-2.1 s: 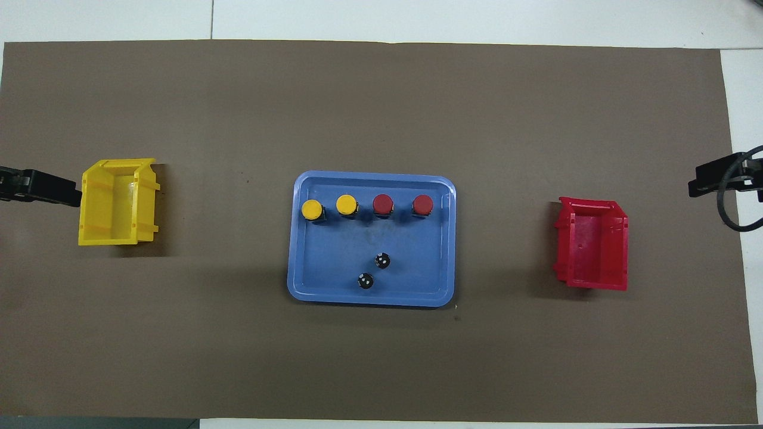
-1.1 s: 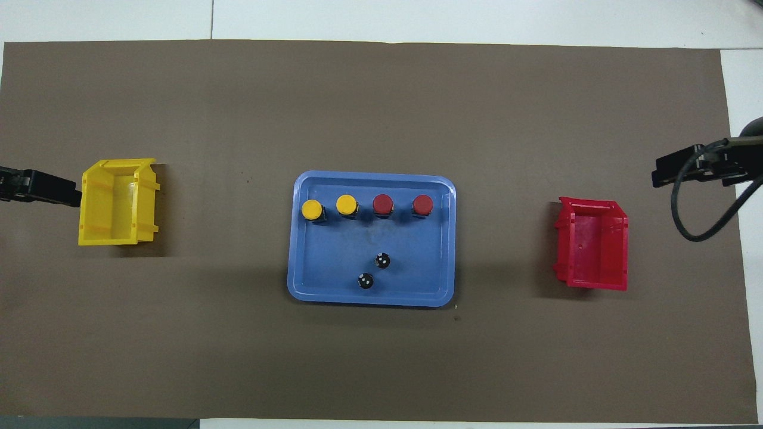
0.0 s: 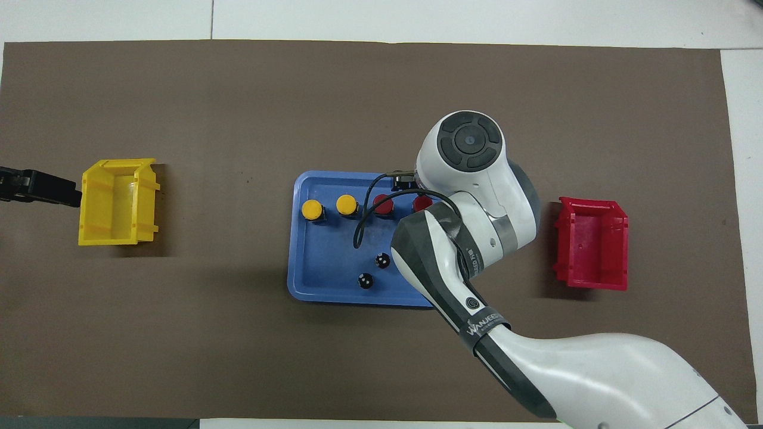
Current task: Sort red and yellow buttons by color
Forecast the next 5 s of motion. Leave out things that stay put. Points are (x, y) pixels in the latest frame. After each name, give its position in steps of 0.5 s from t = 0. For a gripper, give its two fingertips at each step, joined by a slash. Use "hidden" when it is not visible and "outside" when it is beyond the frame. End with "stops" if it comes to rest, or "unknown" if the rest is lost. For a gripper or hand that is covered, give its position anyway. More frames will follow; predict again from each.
red push button: (422, 205) hidden hidden (548, 182) hidden (600, 240) (590, 250) (587, 252) hidden (587, 253) (587, 253)
yellow push button: (312, 211) (312, 211) (312, 211) (312, 211) (312, 211) (312, 211) (312, 211) (287, 205) (130, 192) (104, 200) (113, 211)
robot's left gripper: (72, 198)/(6, 193) (72, 198)/(7, 193) (69, 211)/(4, 208) (143, 186)/(87, 189) (288, 194)/(247, 201) (323, 202)/(287, 207) (321, 207)/(301, 210) (297, 199)/(277, 202) (132, 186)/(110, 187) (94, 192)/(72, 191) (116, 211)/(96, 210)
robot's right gripper: (452, 187)/(411, 188) (440, 200)/(407, 202) (439, 201)/(420, 201) (585, 182)/(562, 183) (611, 227)/(591, 229) (612, 238)/(592, 239) (603, 246)/(584, 247) (628, 232)/(594, 236) (558, 177)/(515, 178) (397, 178)/(365, 174) (397, 183)/(366, 179)

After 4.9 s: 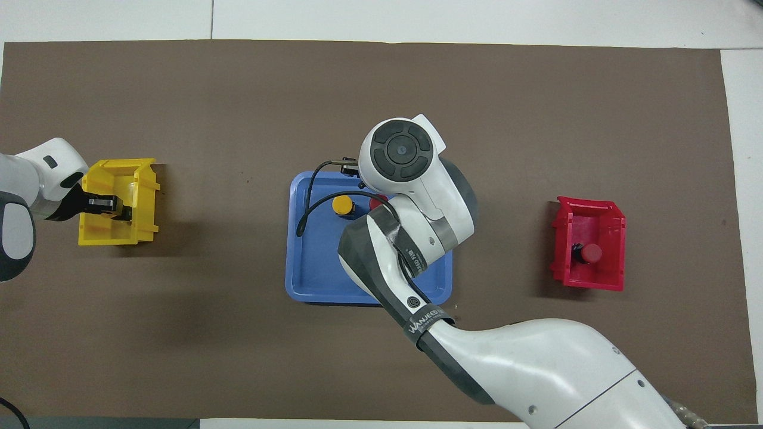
red push button: (379, 205) hidden hidden (539, 194) (608, 218) (599, 218) (593, 220) (591, 213) stops
yellow push button: (343, 206) (343, 206) (343, 206) (343, 206) (343, 206) (343, 206) (343, 206) (323, 194) (132, 170) (85, 167) (103, 179)
robot's left gripper: (118, 210)/(98, 209) (115, 206)/(79, 205) (48, 186)/outside (98, 175)/(34, 168) (300, 181)/(251, 184) (356, 197)/(312, 202) (349, 199)/(326, 203) (326, 180)/(305, 185) (105, 152)/(80, 154) (92, 157)/(70, 159) (101, 171)/(80, 172)
robot's right gripper: (396, 179)/(366, 175) (394, 196)/(363, 193) (393, 203)/(375, 201) (548, 192)/(527, 193) (635, 217)/(616, 219) (616, 216)/(598, 218) (610, 219)/(591, 222) (653, 203)/(605, 211) (730, 194)/(671, 203) (748, 199)/(685, 205) (762, 197)/(698, 202)

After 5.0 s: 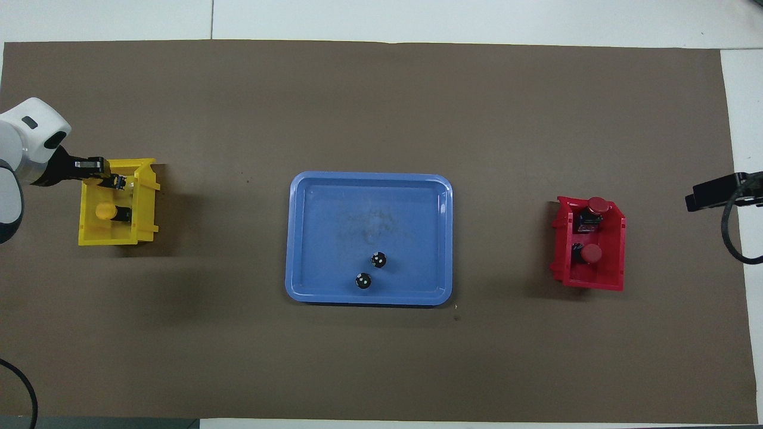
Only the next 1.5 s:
robot's left gripper: (103, 172)/(82, 173) (118, 172)/(99, 173) (122, 170)/(95, 171) (136, 160)/(87, 157)

